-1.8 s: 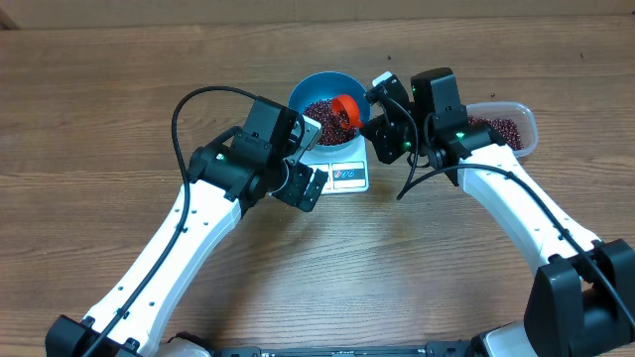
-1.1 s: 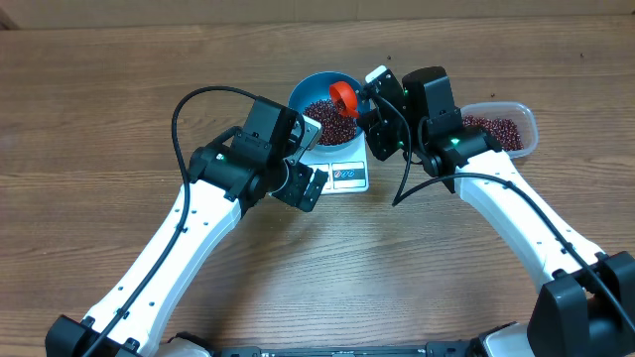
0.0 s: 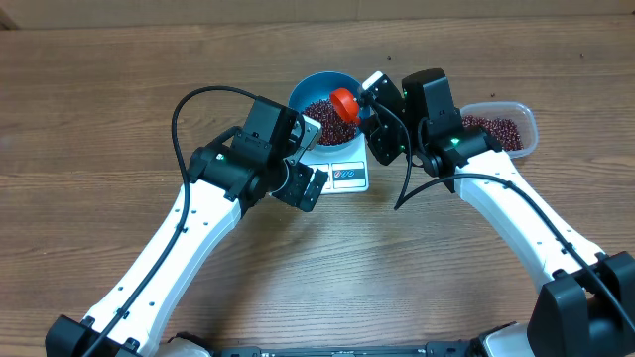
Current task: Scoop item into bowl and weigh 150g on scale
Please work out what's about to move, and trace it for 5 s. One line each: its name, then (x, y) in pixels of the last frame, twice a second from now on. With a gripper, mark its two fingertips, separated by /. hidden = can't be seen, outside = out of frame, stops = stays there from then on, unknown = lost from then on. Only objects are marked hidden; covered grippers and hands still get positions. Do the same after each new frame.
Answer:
red measuring scoop: (350, 110) (352, 109) (444, 110) (501, 113) (496, 119) (484, 125) (486, 126) (495, 118) (489, 107) (394, 87) (359, 97)
robot's right gripper: (364, 126)/(364, 126) (366, 124)/(366, 124) (477, 107)/(477, 107) (499, 134)/(499, 134) (486, 138)/(486, 138) (470, 142)/(470, 142) (487, 143)/(487, 143) (516, 142)/(516, 142) (502, 126)/(502, 126) (403, 102)/(403, 102) (378, 111)/(378, 111)

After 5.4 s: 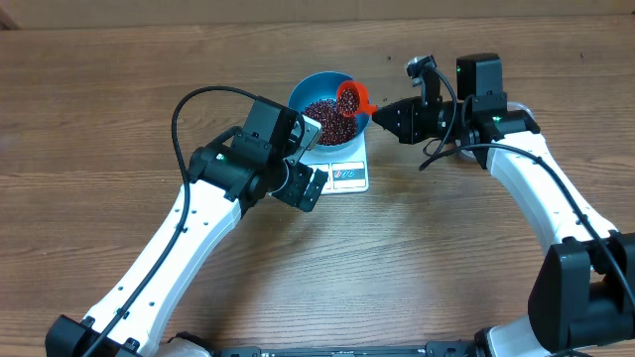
red measuring scoop: (361, 102) (357, 99) (357, 98) (358, 100) (358, 100) (356, 105) (354, 109) (353, 112) stops
robot's right gripper: (376, 117)/(376, 117) (371, 113)/(371, 113) (372, 112)/(372, 112) (372, 114)/(372, 114) (372, 114)/(372, 114) (369, 121)/(369, 121) (369, 123)/(369, 123) (369, 123)/(369, 123) (366, 127)/(366, 127) stops

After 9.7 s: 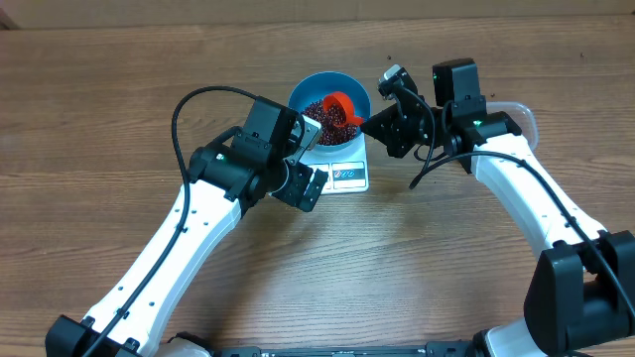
red measuring scoop: (347, 114) (345, 115) (345, 115) (346, 116) (352, 110) (361, 101) (391, 88) (478, 97) (531, 117) hidden hidden
robot's right gripper: (365, 126)/(365, 126) (364, 127)/(364, 127) (364, 127)/(364, 127) (364, 127)/(364, 127) (368, 125)/(368, 125) (367, 123)/(367, 123) (414, 102)/(414, 102) (502, 113)/(502, 113) (530, 136)/(530, 136) (518, 139)/(518, 139) (506, 140)/(506, 140)

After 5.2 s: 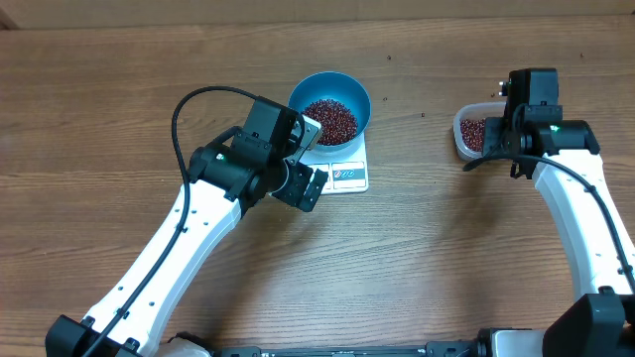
red measuring scoop: hidden hidden (386, 87) (368, 98) (350, 108) (338, 116) (341, 113) (350, 97) (352, 93) (350, 98) (351, 100)
robot's right gripper: (506, 138)/(506, 138) (465, 101)/(465, 101) (379, 111)/(379, 111) (363, 118)/(363, 118) (361, 117)/(361, 117) (354, 128)/(354, 128) (355, 121)/(355, 121) (362, 109)/(362, 109) (365, 113)/(365, 113) stops

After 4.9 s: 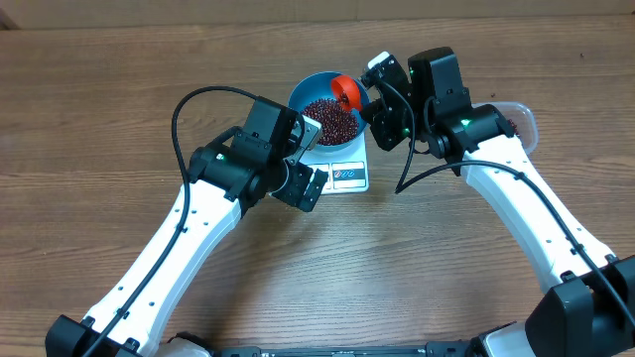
red measuring scoop: (351, 99) (350, 101) (370, 96) (444, 97) (504, 113) (493, 119) (483, 125) (478, 135) (484, 144) (494, 142) (497, 143)
robot's right gripper: (366, 113)/(366, 113) (366, 114)/(366, 114) (377, 109)/(377, 109) (470, 106)/(470, 106) (527, 134)/(527, 134) (507, 131)/(507, 131) (499, 129)/(499, 129) (469, 130)/(499, 155) (482, 149)/(518, 175) (493, 161)/(539, 190) (412, 157)/(455, 152)

